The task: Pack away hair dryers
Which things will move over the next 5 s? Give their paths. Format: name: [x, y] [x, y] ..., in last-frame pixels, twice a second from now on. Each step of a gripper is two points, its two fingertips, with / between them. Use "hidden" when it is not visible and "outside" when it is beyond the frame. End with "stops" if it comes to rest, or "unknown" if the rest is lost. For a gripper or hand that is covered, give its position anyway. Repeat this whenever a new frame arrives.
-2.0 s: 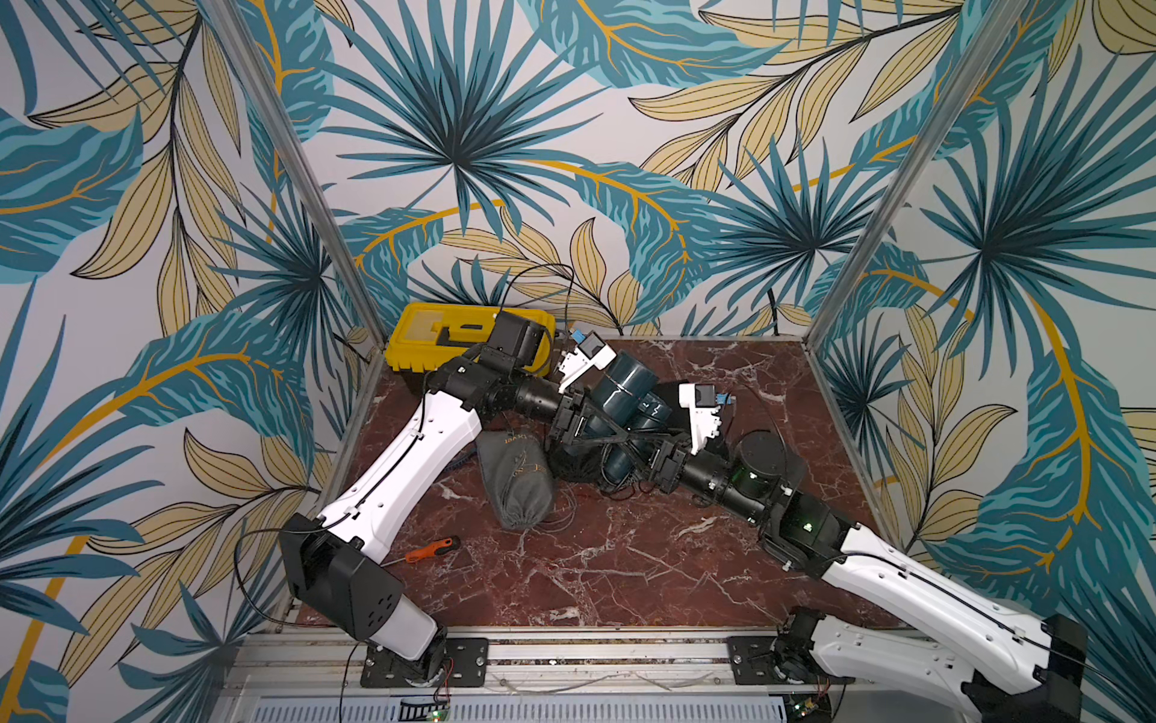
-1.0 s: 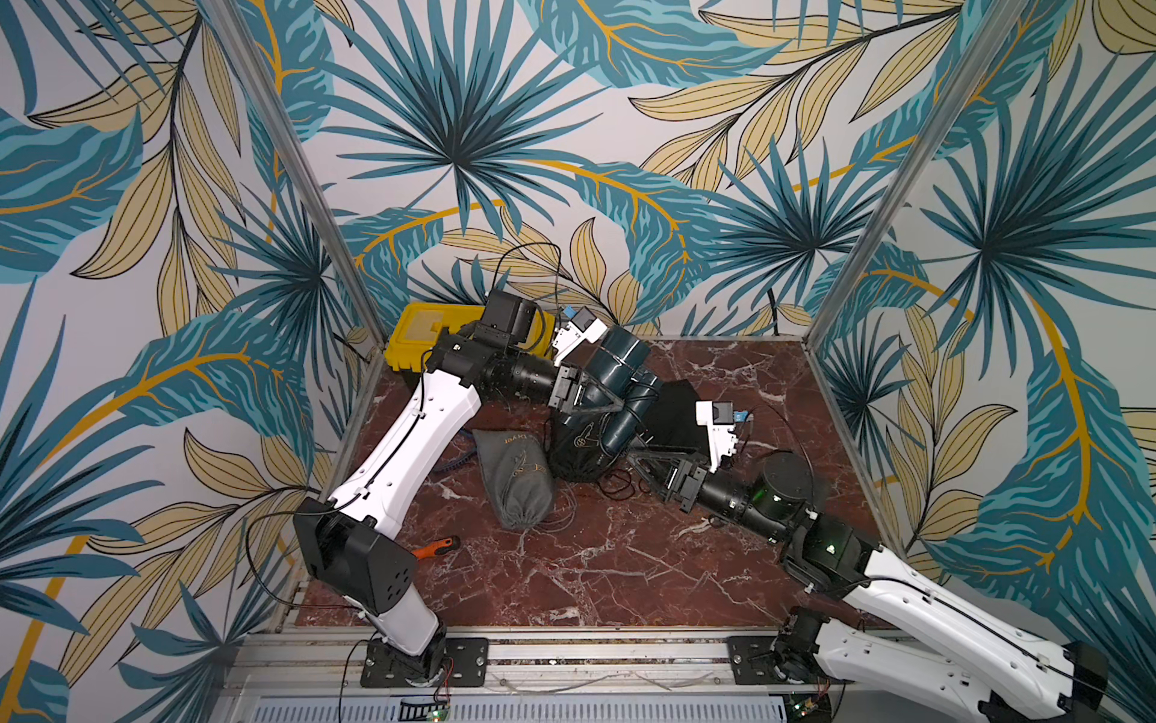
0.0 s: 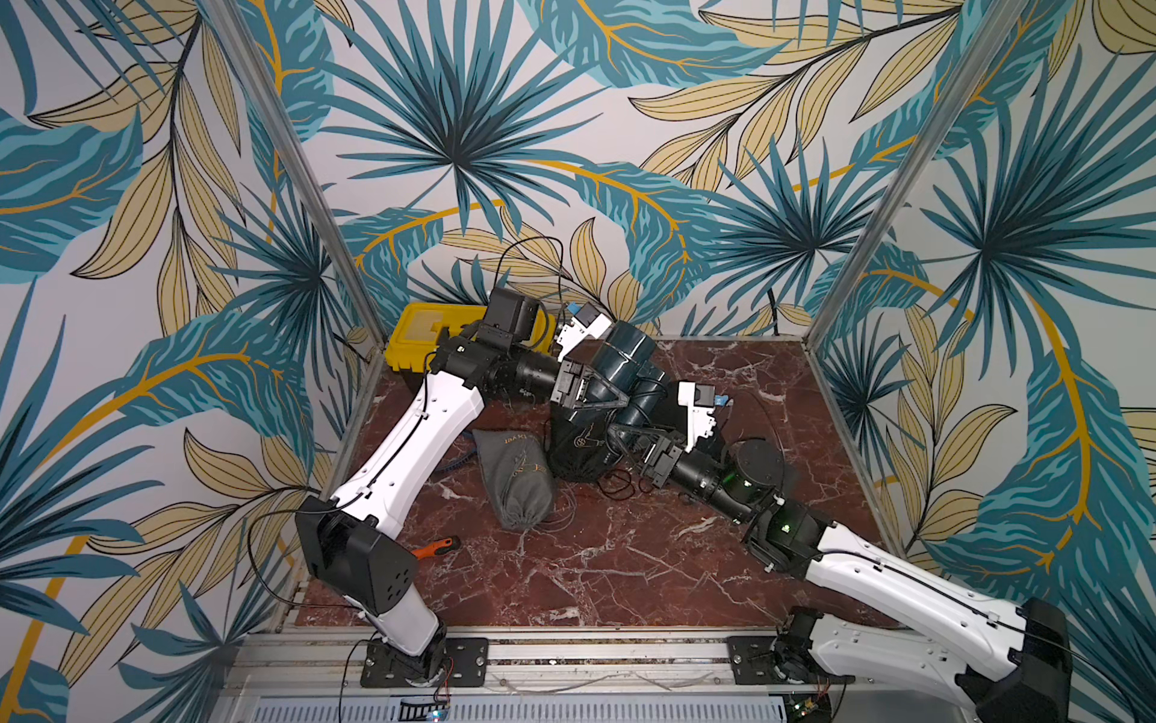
dark teal hair dryer: [630, 380] [633, 380] [674, 387] [742, 399] [814, 419] [835, 426] [842, 427] [846, 428] stops
robot's left gripper: [623, 397]/[628, 401] [625, 394]/[629, 400] [623, 393]/[631, 401] [597, 363]/[622, 394] [656, 453]/[673, 490] [677, 460]/[684, 490] [680, 462]/[681, 472] [679, 460]/[680, 460] [682, 445]/[683, 462] [676, 453]/[676, 480] [670, 460]/[670, 479]
robot's right gripper: [611, 426]/[620, 423] [614, 422]/[619, 421] [628, 423]/[634, 423] [709, 432]/[722, 438] [800, 452]/[814, 461] [807, 458]/[822, 467] [816, 461]/[830, 470] stops

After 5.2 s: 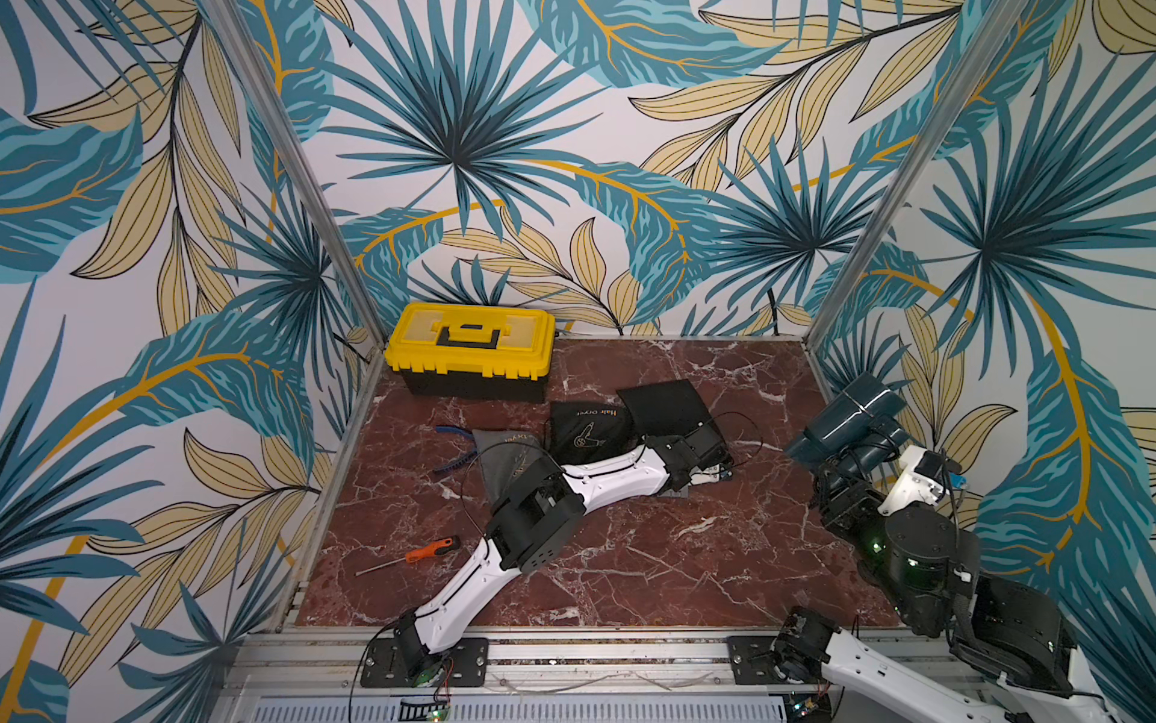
dark teal hair dryer: [851, 430] [853, 437] [822, 455] [719, 461] [683, 479] [664, 488] [673, 484] [699, 472] hidden hidden hidden
black drawstring pouch: [672, 430] [672, 428] [661, 426] [657, 425] [654, 425] [655, 432] [668, 433] [688, 430] [711, 433] [718, 427] [720, 419]
robot's left gripper: [669, 464]/[669, 471] [664, 460]/[664, 461] [659, 394]/[660, 395] [662, 403]/[663, 404] [665, 416]/[665, 417] [675, 430]/[675, 431] [689, 455]/[689, 456] [683, 477]/[683, 478] [680, 492]/[681, 493] [696, 502]/[696, 504] [700, 496]/[700, 497]
robot's right gripper: [823, 465]/[838, 474] [827, 474]/[842, 482] [817, 491]/[832, 499] [715, 497]/[730, 500] [685, 510]/[698, 513] [666, 515]/[679, 517] [668, 509]/[681, 511] [696, 496]/[707, 503] [709, 481]/[716, 490] [711, 463]/[717, 472] [718, 454]/[721, 460]

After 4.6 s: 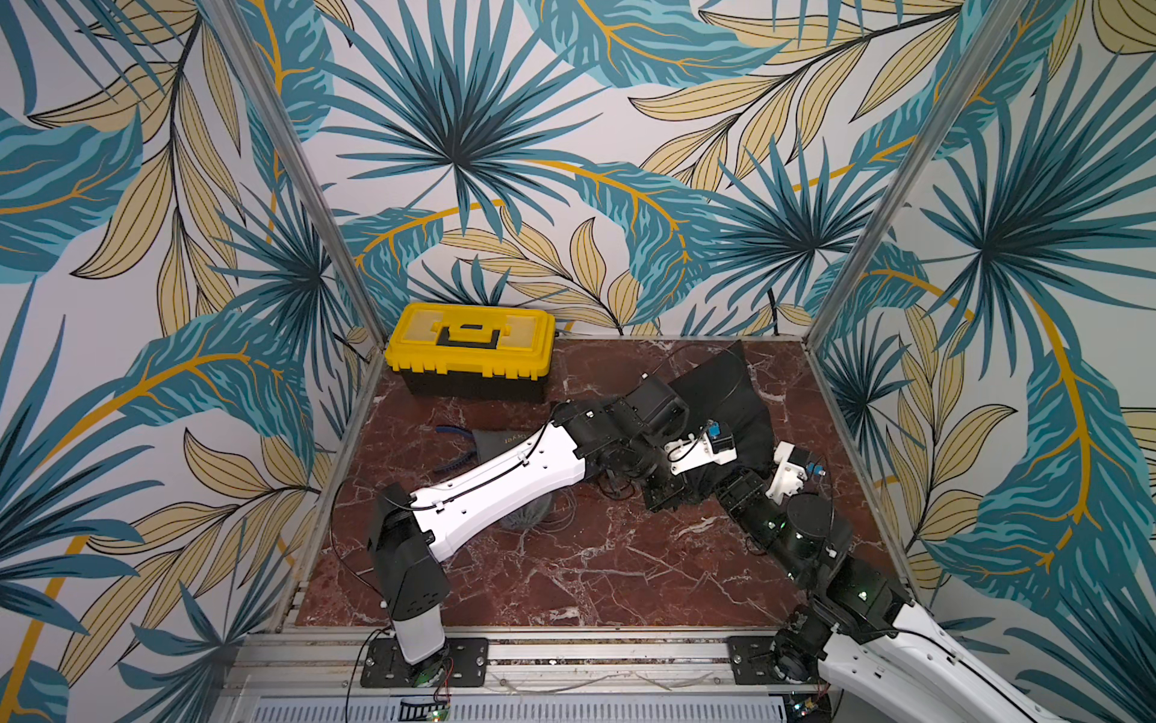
black drawstring pouch: [719, 425] [720, 417] [722, 418] [697, 470] [672, 501] [663, 480] [655, 484] [660, 479] [658, 474] [655, 469] [653, 463]
robot's left gripper: [698, 502]/[698, 503] [706, 501]/[707, 502] [707, 491]/[708, 492] [712, 466]/[712, 467] [706, 455]/[706, 456] [681, 443]/[682, 444] [681, 447]/[681, 448] [680, 437]/[681, 437] [677, 433]/[678, 434] [674, 420]/[674, 420] [674, 421]/[675, 421]
robot's right gripper: [709, 459]/[715, 466] [713, 451]/[717, 457] [708, 449]/[716, 458] [697, 448]/[712, 462] [693, 444]/[712, 461] [730, 464]/[755, 481] [710, 497]/[729, 506] [716, 517]/[732, 529] [704, 518]/[714, 533] [703, 506]/[707, 519] [707, 501]/[707, 502]

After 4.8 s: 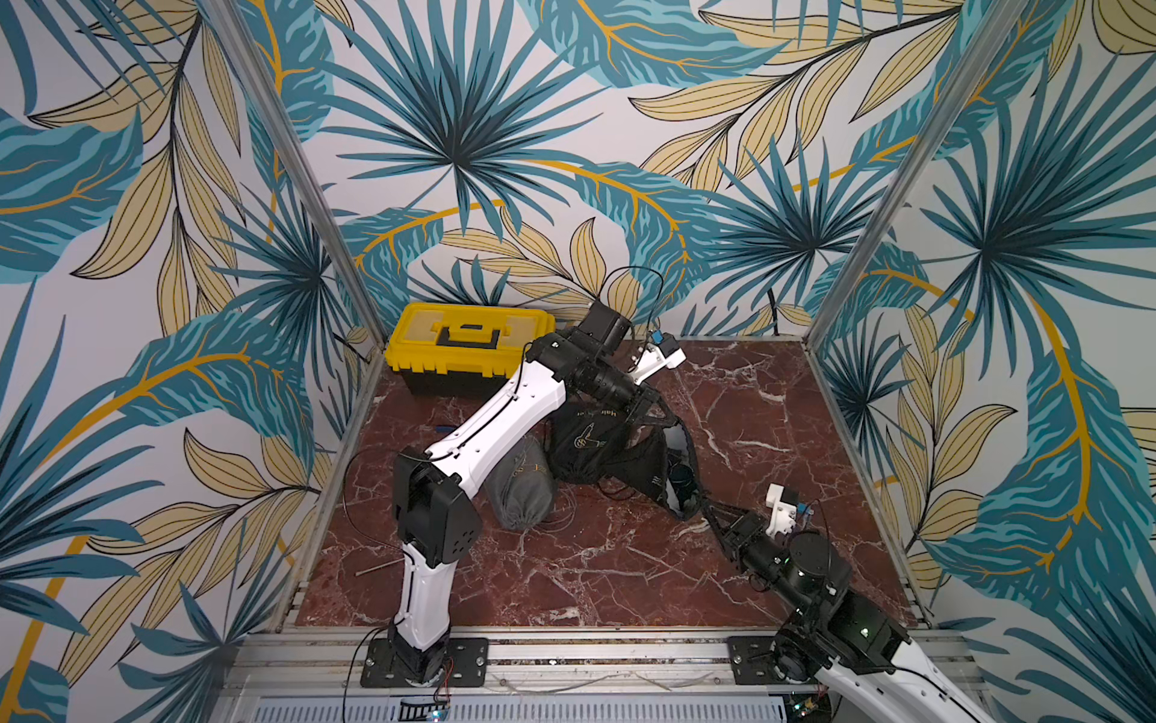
black drawstring pouch: [652, 465] [654, 461] [653, 465] [652, 468] [652, 470] [652, 470] [677, 481] [677, 470] [662, 471] [667, 467] [676, 459]
robot's left gripper: [674, 421]/[675, 421] [664, 415]/[664, 416] [642, 405]/[658, 410] [579, 405]/[597, 429] [582, 426]/[597, 447] [599, 432]/[600, 433] [587, 401]/[587, 402] [554, 362]/[554, 363] [549, 360]/[550, 360] [597, 326]/[598, 326] [626, 340]/[627, 340]
robot's right gripper: [704, 502]/[706, 510] [719, 481]/[720, 481] [713, 445]/[713, 446] [710, 441]/[710, 441] [713, 442]/[713, 442] [714, 443]/[714, 443] [794, 463]/[795, 463] [870, 506]/[871, 507] [871, 509]/[871, 509] [840, 487]/[841, 487] [732, 470]/[732, 470]

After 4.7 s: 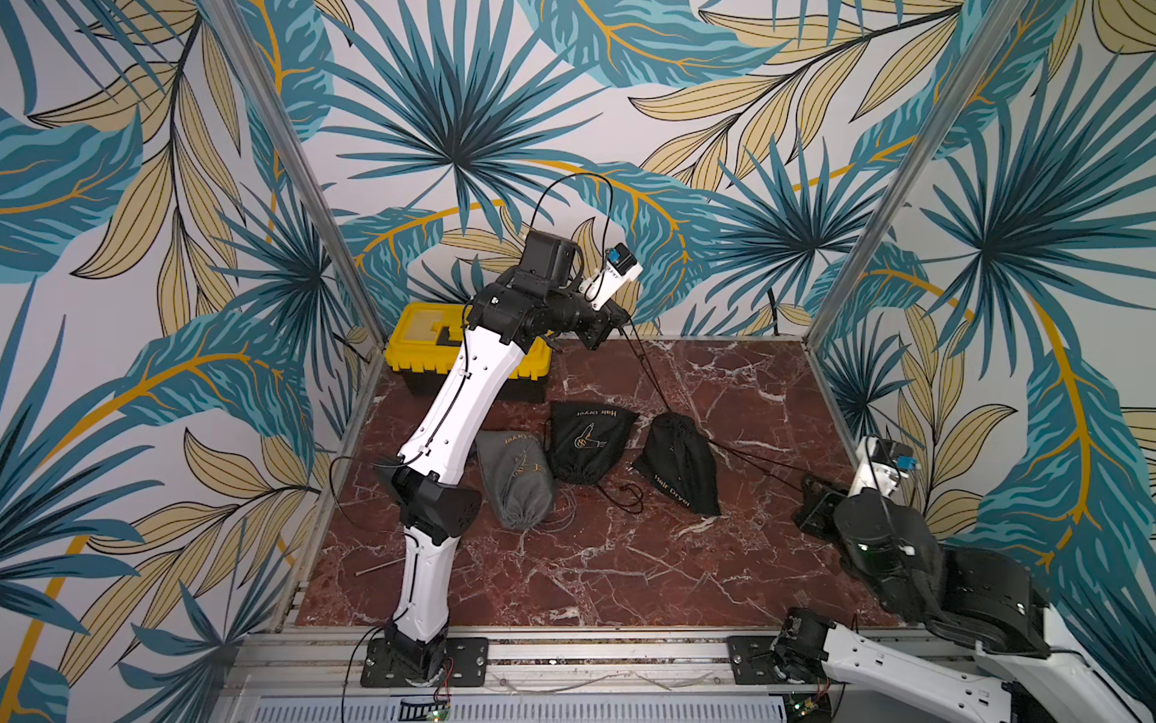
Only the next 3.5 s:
robot's left gripper: [625, 316]/[626, 316] [618, 378]/[618, 379] [607, 408]/[622, 420] [580, 395]/[610, 423] [454, 403]/[502, 412] [421, 443]/[466, 441] [427, 437]/[470, 436] [430, 432]/[474, 433]
robot's right gripper: [804, 476]/[805, 476] [697, 478]/[698, 478] [676, 477]/[683, 480] [672, 463]/[719, 473] [729, 446]/[779, 454] [766, 444]/[813, 460] [746, 433]/[790, 443] [745, 431]/[789, 440]

